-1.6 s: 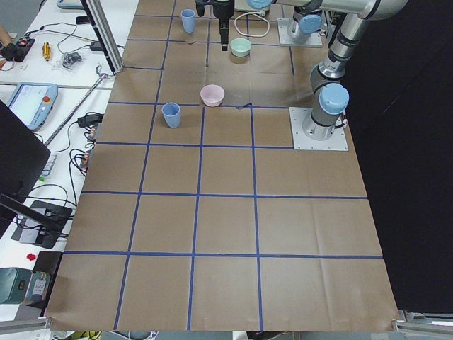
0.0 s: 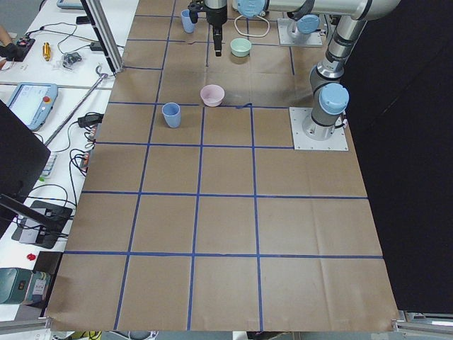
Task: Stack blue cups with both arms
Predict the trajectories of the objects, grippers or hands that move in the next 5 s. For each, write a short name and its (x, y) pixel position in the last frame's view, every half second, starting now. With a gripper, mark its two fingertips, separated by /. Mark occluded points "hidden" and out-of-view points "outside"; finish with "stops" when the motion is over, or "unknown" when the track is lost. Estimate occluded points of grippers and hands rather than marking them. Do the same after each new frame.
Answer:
blue cup: (171, 115) (171, 115) (171, 115) (171, 115) (171, 115) (171, 114) (171, 112) (173, 101) (176, 85) (178, 70) (180, 62)
blue cup: (188, 21) hidden hidden hidden (188, 21) (189, 17) (189, 11) hidden hidden hidden hidden
right gripper: (218, 57)/(218, 54) (198, 76)/(198, 72) (181, 92)/(181, 89) (176, 102)/(176, 98) (171, 111)/(171, 107) (170, 110)/(170, 107) (170, 107)/(170, 104) (173, 95)/(173, 93) (176, 80)/(176, 77) (180, 65)/(180, 62) (185, 57)/(185, 54)
left gripper: outside outside outside outside (188, 15)/(188, 12) (188, 10)/(188, 8) (189, 4)/(189, 2) outside outside outside outside

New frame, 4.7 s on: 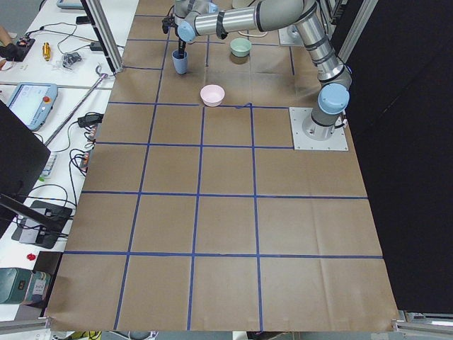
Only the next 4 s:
blue cup: hidden hidden hidden hidden (183, 35) (182, 45) (180, 51) stops
right gripper: (181, 57)/(181, 55) (188, 57)/(188, 54) (194, 57)/(194, 54) (205, 53)/(205, 49) (216, 50)/(216, 48) stops
left gripper: outside outside outside outside (184, 26)/(184, 24) (183, 36)/(183, 34) (182, 42)/(181, 38) (178, 40)/(176, 36) outside

